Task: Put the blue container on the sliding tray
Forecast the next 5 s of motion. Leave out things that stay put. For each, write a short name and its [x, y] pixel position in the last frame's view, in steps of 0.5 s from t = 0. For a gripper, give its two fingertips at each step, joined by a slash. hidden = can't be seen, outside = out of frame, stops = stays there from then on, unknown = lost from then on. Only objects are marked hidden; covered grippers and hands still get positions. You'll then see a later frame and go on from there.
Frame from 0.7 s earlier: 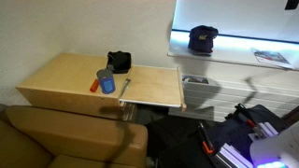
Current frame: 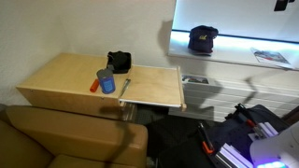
blue can: [106, 81] [106, 81] [106, 81] [106, 81] [106, 81] [106, 81] [106, 81] [106, 81] [105, 80] [107, 77] [123, 72]
gripper: [287, 1]/[280, 9] [246, 27]/[240, 32] [187, 41]/[181, 52] [185, 44]/[179, 55] [152, 64]/[142, 76] [129, 65]/[117, 75] [124, 67]/[112, 77] [114, 71]/[102, 82] [108, 72]/[99, 82] [109, 71]/[99, 80] [123, 62]/[112, 69]

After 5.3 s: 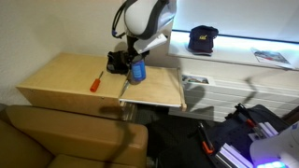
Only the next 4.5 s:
blue can: [138, 68] [175, 76] [184, 66] [167, 69] [165, 74] [167, 80] [169, 86] [165, 85] stops
gripper: [142, 62]/[131, 68] [179, 72]/[167, 75] [192, 63]/[180, 62] [170, 65]/[157, 65] [167, 76]/[154, 78] [169, 86]/[156, 89] [173, 82]/[160, 85] [173, 81]/[158, 82] [178, 73]/[163, 76] [184, 48]/[167, 51]

